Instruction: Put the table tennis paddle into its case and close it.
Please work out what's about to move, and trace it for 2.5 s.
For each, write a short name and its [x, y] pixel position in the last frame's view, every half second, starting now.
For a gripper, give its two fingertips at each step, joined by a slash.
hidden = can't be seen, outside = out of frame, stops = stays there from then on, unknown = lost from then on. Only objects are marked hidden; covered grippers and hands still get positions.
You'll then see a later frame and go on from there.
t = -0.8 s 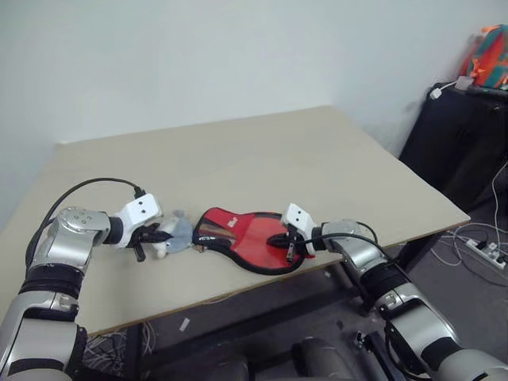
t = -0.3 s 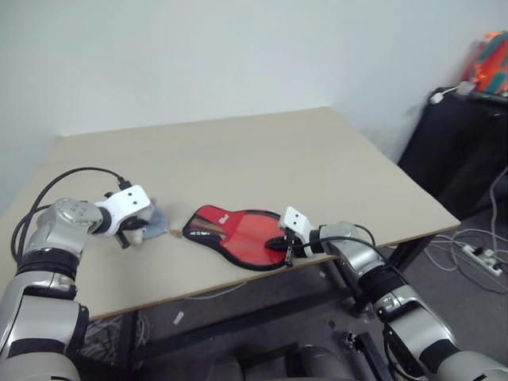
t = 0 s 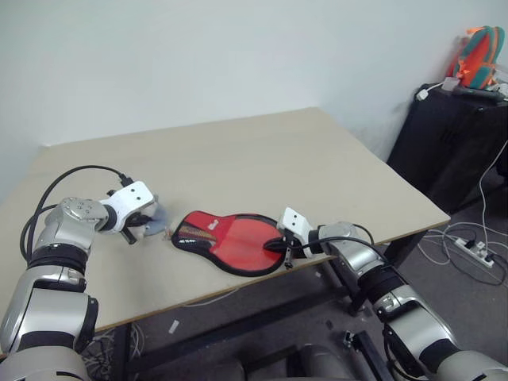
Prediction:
blue-grey plush zipper charm: [148, 220] [156, 212] [149, 220] stops
left gripper: [153, 219]/[149, 209] [161, 213]/[151, 201] [167, 212]/[145, 192] [172, 201]/[150, 183] [178, 191]/[155, 174] [183, 189]/[159, 175]
right gripper: [263, 247]/[264, 244] [264, 242]/[265, 239] [264, 242]/[265, 239] [264, 238]/[265, 235] [264, 233]/[266, 231] [267, 227]/[268, 225]

